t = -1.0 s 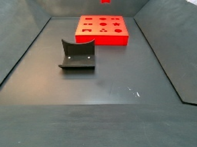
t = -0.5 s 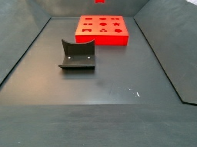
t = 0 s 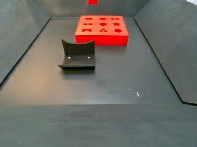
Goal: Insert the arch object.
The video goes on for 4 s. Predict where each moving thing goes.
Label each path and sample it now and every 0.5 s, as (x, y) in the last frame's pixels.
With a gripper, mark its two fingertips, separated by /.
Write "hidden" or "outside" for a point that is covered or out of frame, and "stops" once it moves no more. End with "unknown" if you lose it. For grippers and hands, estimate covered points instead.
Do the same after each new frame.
red arch peg: (93, 2) (85, 7) (84, 9) (82, 11) (82, 13) (84, 14) (86, 15) (87, 16) (85, 20)
robot gripper: outside outside outside outside outside outside (79, 1)/(92, 1) (81, 4)/(93, 4) (79, 12)/(91, 12)

